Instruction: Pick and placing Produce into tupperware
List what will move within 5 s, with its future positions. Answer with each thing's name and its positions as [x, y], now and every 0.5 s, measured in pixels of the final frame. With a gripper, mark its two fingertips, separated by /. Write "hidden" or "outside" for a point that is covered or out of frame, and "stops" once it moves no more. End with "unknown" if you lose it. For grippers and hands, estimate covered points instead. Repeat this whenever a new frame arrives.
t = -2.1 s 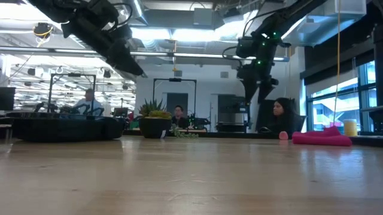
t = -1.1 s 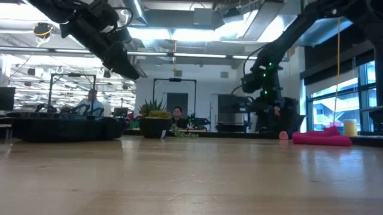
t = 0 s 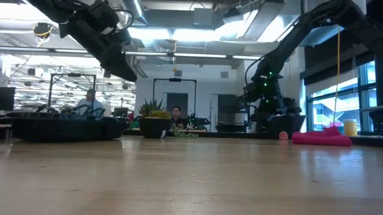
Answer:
small pink strawberry: [283, 136] [273, 134] [257, 131] [198, 101] [153, 72] [152, 70] [151, 69] [149, 66] [150, 66] [151, 70] [150, 70]
robot's left gripper: [134, 82]/[135, 80] [134, 82]/[135, 80] [133, 82]/[135, 81] [145, 72]/[140, 75] [153, 63]/[146, 71] [155, 66]/[146, 75] [151, 70]/[143, 78] [154, 65]/[146, 73] [154, 61]/[145, 70] [153, 61]/[144, 70] [155, 58]/[141, 71]
robot's right gripper: [274, 141]/[289, 137] [277, 141]/[283, 140] [257, 134]/[260, 134] [195, 103]/[197, 105] [149, 70]/[150, 74] [146, 67]/[147, 71] [146, 65]/[147, 69] [145, 65]/[146, 69] [148, 68]/[149, 72] stops

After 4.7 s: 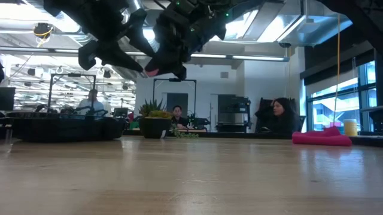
small pink strawberry: [151, 72] [150, 69] [148, 66] [147, 63] [145, 63] [133, 75] [121, 87] hidden hidden hidden hidden
robot's left gripper: [155, 58]/[143, 70] [155, 59]/[141, 71] [154, 59]/[142, 70] [152, 61]/[145, 68] [151, 62]/[146, 67] [148, 68]/[145, 71] [119, 91]/[118, 93] [108, 97]/[107, 100] [107, 96]/[106, 100] [130, 54]/[129, 51] [113, 39]/[113, 35]
robot's right gripper: [148, 70]/[149, 74] [146, 68]/[147, 72] [142, 60]/[142, 65] [141, 57]/[142, 62] [141, 53]/[142, 58] [167, 65]/[169, 79] [219, 102]/[224, 107] [240, 104]/[244, 108] [256, 100]/[257, 104] [229, 37]/[230, 46] [263, 24]/[263, 35]

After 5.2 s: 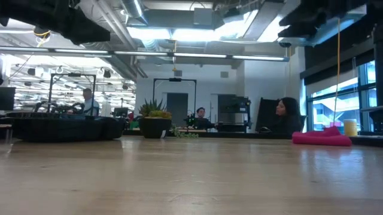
robot's left gripper: [110, 40]/[110, 36] [103, 47]/[104, 42] [101, 62]/[103, 58] [106, 69]/[108, 65] [104, 71]/[107, 69] stops
robot's right gripper: [277, 24]/[275, 35] [305, 22]/[301, 33] [309, 28]/[305, 38] [294, 44]/[291, 54] [293, 50]/[289, 59] [292, 62]/[289, 72] stops

